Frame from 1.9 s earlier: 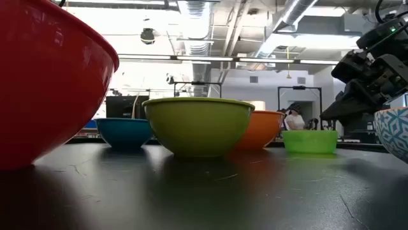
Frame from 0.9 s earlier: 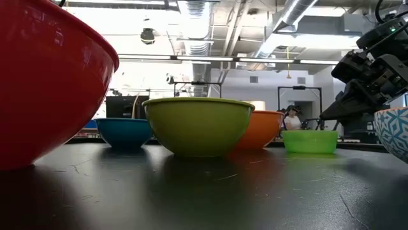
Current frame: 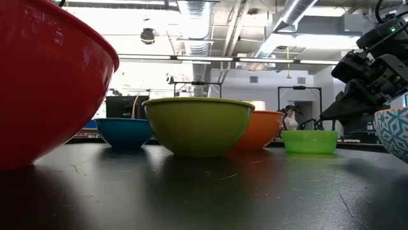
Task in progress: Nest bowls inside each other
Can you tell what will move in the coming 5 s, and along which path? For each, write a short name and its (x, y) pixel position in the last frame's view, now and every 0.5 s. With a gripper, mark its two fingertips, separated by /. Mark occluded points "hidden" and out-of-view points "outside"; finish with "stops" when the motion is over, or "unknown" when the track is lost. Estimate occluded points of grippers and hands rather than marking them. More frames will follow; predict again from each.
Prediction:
orange bowl: (251, 130) (251, 130) (251, 130) (251, 130) (251, 130) (245, 114) (230, 72) (215, 31) (105, 0) (60, 32) hidden
right gripper: (320, 116)/(338, 121) (320, 116)/(338, 121) (296, 32)/(305, 34) (270, 60)/(280, 63) (258, 92)/(270, 96) (262, 102)/(275, 104) (255, 66)/(264, 69) (247, 31)/(252, 34) (143, 5)/(149, 9) (97, 33)/(102, 39) (81, 56)/(87, 63)
left gripper: outside outside (89, 29)/(106, 26) (91, 41)/(107, 37) (92, 49)/(107, 44) (92, 51)/(107, 46) outside outside outside outside outside

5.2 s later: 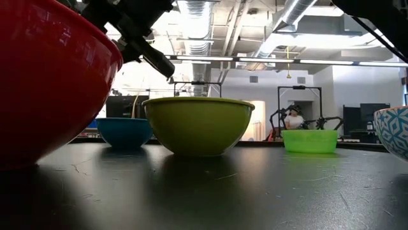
olive green bowl: (198, 127) (198, 127) (198, 127) (200, 126) (196, 99) (178, 28) (117, 25) (56, 23) hidden hidden hidden
right gripper: (83, 64)/(89, 72) (78, 20)/(107, 52) (163, 72)/(180, 84) (215, 113)/(223, 115) (215, 101)/(220, 103) (209, 29)/(214, 32) (150, 27)/(157, 31) (91, 25)/(101, 30) (72, 49)/(78, 53) (69, 74)/(75, 79) (67, 65)/(77, 76)

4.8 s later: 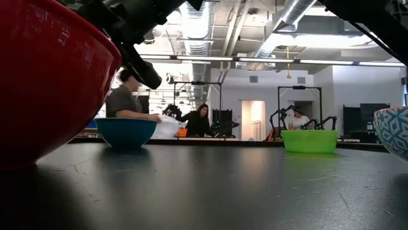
teal blue bowl: (126, 133) (126, 133) (126, 133) (126, 133) (126, 133) (126, 133) (126, 133) (126, 133) (126, 133) (124, 132) (142, 128)
right gripper: (69, 77)/(75, 82) (65, 49)/(80, 67) (54, 22)/(80, 54) (59, 18)/(89, 48) (63, 18)/(95, 45) (63, 38)/(87, 57) (72, 59)/(87, 71) (127, 85)/(136, 91) (151, 99)/(164, 105) (150, 118)/(157, 124) (166, 121)/(168, 125)

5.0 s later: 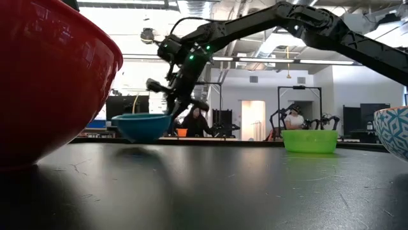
teal blue bowl: (142, 128) (138, 24) hidden hidden hidden hidden hidden hidden hidden hidden hidden
right gripper: (166, 121)/(168, 125) (170, 22)/(174, 26) (105, 29)/(111, 34) (53, 42)/(58, 47) (54, 60)/(60, 66) (54, 58)/(66, 71) (66, 40)/(83, 55) (116, 7)/(124, 21) outside outside (407, 122)/(407, 122)

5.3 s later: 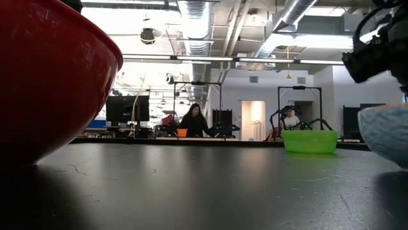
right gripper: (407, 127)/(407, 128) outside outside (54, 19)/(60, 24) (60, 57)/(66, 62) (63, 72)/(69, 78) (61, 63)/(73, 76) (109, 49)/(122, 63) (193, 38)/(199, 46) (271, 66)/(278, 69) (302, 105)/(309, 107)

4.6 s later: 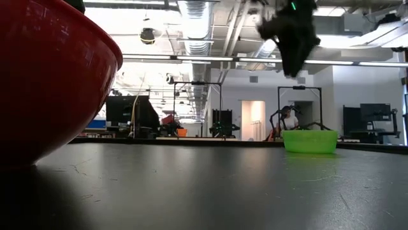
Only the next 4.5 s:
small lime green bowl: (310, 141) (309, 141) (304, 133) (265, 80) (137, 14) (51, 11) hidden hidden hidden hidden
right gripper: (286, 77)/(294, 79) (306, 112)/(313, 114) (318, 133)/(325, 134) (280, 80)/(285, 82) (155, 13)/(159, 16) (70, 29)/(74, 34) (68, 58)/(73, 63) (70, 61)/(77, 70) (65, 52)/(80, 70) (102, 10)/(107, 26)

